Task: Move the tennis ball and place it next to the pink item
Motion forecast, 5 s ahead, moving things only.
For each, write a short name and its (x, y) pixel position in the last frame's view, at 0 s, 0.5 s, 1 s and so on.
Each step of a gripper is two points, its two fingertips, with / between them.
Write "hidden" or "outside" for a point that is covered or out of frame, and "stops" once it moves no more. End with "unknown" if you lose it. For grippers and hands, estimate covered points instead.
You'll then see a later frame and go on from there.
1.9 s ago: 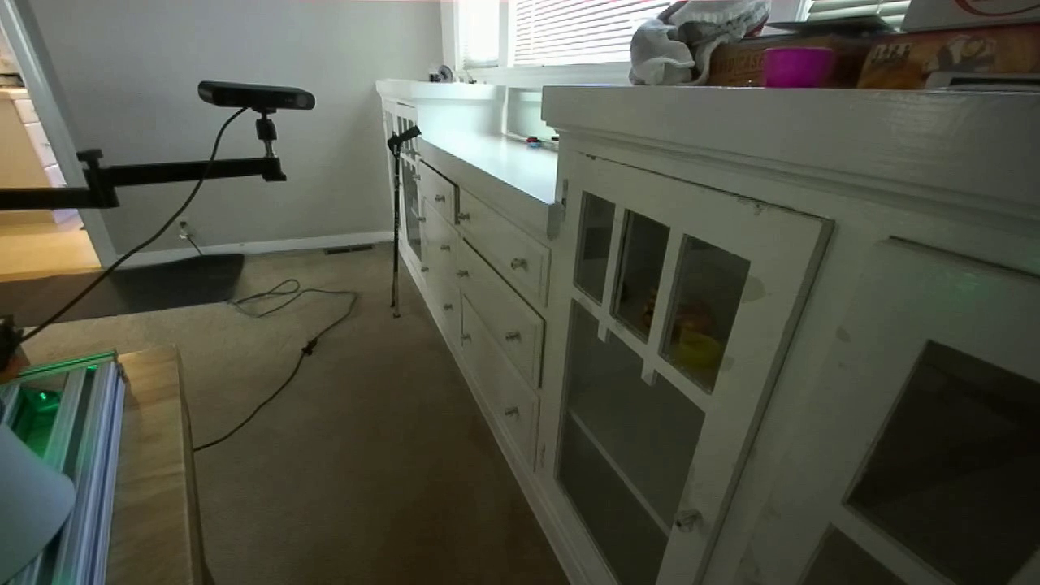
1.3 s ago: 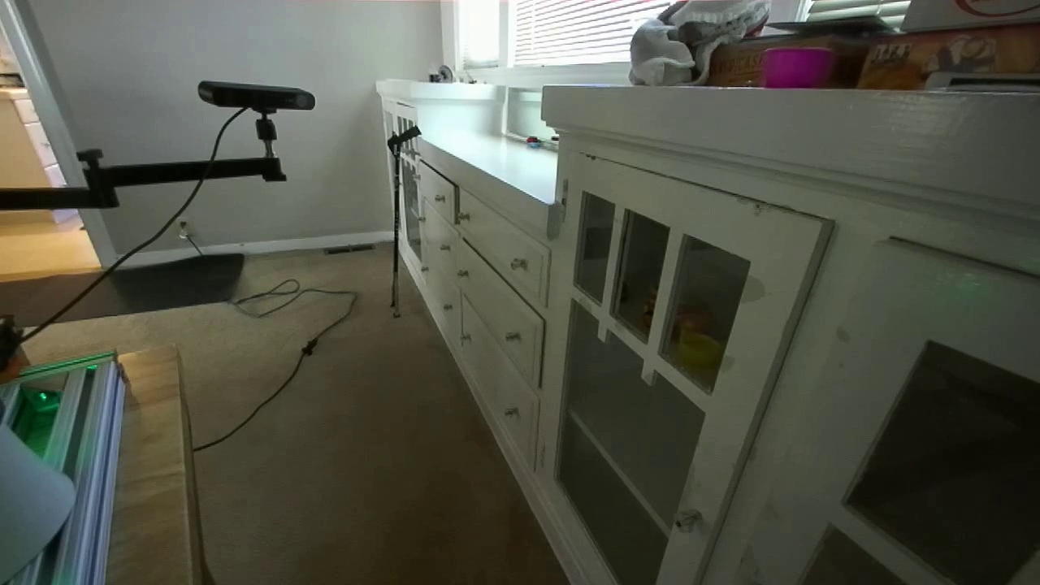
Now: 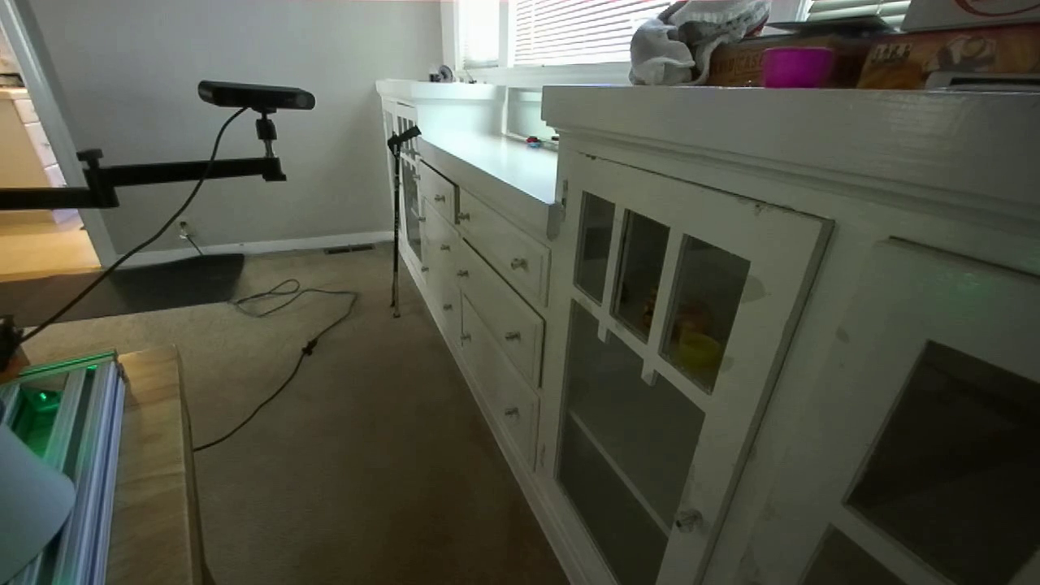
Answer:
yellow-green tennis ball: hidden hidden hidden hidden hidden (901, 39) (893, 44) (899, 45) (912, 48) (931, 48) (949, 48)
black robot gripper: outside outside outside outside outside (888, 34)/(931, 37) (875, 38)/(924, 42) (876, 18)/(939, 18) outside outside outside

